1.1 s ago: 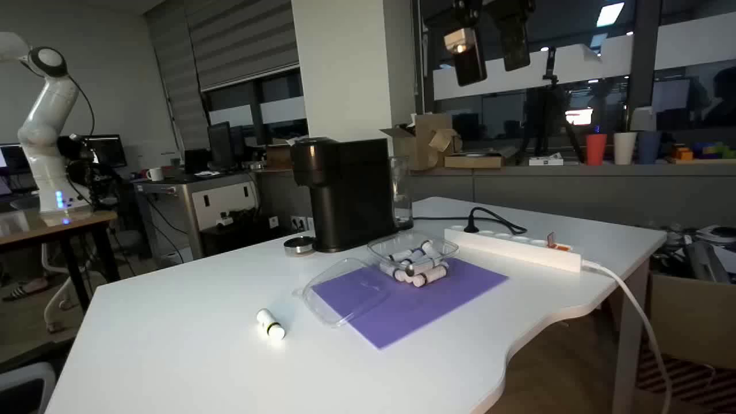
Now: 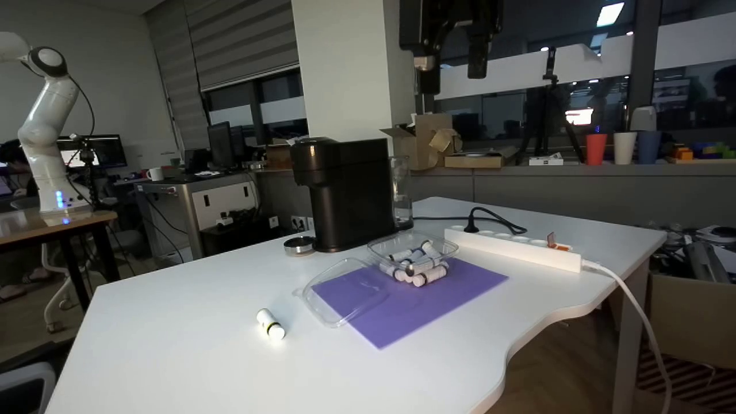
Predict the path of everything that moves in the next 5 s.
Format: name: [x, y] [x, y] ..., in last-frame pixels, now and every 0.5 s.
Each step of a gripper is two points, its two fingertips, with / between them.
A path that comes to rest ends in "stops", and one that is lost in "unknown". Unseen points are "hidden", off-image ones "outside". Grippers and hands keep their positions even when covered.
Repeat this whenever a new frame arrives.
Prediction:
small white bottle with dark band: [270, 324] [270, 324] [270, 324] [270, 324] [270, 324] [270, 324] [267, 327] [262, 330] [294, 304] [334, 271] [371, 247]
black two-finger gripper: [430, 93]/[477, 78] [373, 148]/[421, 136] [315, 204]/[366, 193] [283, 226]/[334, 212] [251, 248]/[302, 230] [252, 294]/[304, 275] [252, 319]/[292, 303] [250, 334]/[274, 324] [283, 310]/[302, 302] [325, 277]/[343, 269] [363, 252]/[379, 246]

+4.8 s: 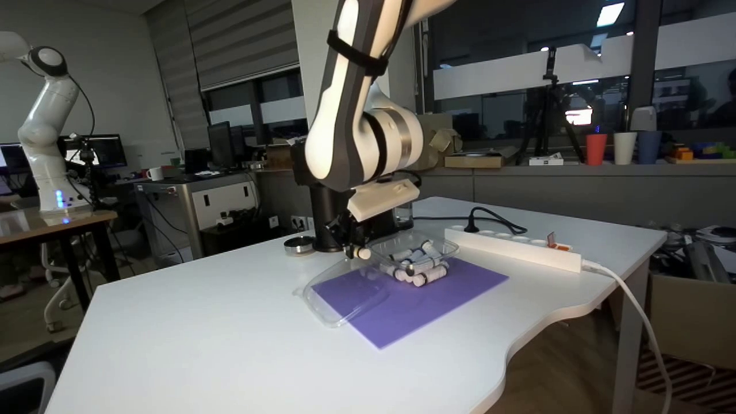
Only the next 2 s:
small white bottle with dark band: [359, 251] [381, 243] [368, 233] [372, 218] [413, 212]
clear plastic clamshell container: [377, 277] [396, 268] stops
pile of small white bottles: [414, 265] [434, 263] stops
black two-finger gripper: [351, 256]/[367, 250] [373, 247]/[388, 241] [360, 237]/[376, 231] [365, 221]/[380, 216] [405, 217]/[420, 212]

